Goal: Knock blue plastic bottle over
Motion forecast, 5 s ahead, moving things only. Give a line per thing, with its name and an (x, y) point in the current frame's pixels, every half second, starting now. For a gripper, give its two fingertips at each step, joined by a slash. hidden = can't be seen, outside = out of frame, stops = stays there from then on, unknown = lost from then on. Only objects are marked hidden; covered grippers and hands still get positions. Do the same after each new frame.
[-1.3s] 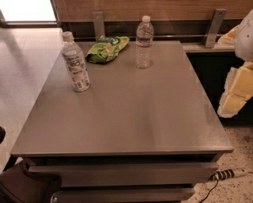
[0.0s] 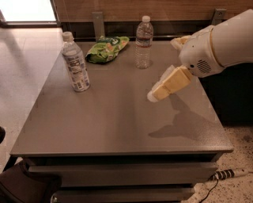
robot gripper with tan fingers: (151, 98)/(173, 42) (135, 87)/(164, 33) (128, 82)/(159, 30) (113, 76)/(145, 31) (92, 70)/(127, 31) (84, 77)/(116, 38) (78, 84)/(108, 45) (70, 80)/(100, 40) (59, 73)/(85, 40) (61, 66)/(76, 45) (61, 64)/(73, 46)

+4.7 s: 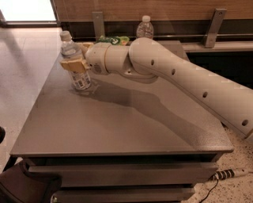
plastic bottle with blue and white label: (75, 62) (74, 63) (78, 63) (83, 65) (89, 66) (103, 55) (102, 59) (97, 71) (90, 84) stops
robot gripper with tan fingers: (62, 63)/(74, 46) (61, 64)/(72, 47) (64, 65)/(75, 47) (68, 66)/(79, 48) (73, 67)/(83, 49) (86, 58)/(95, 41) (86, 63)/(93, 47) (81, 77)/(88, 61) (75, 93)/(81, 77) (75, 95)/(80, 78) (75, 96)/(80, 78)

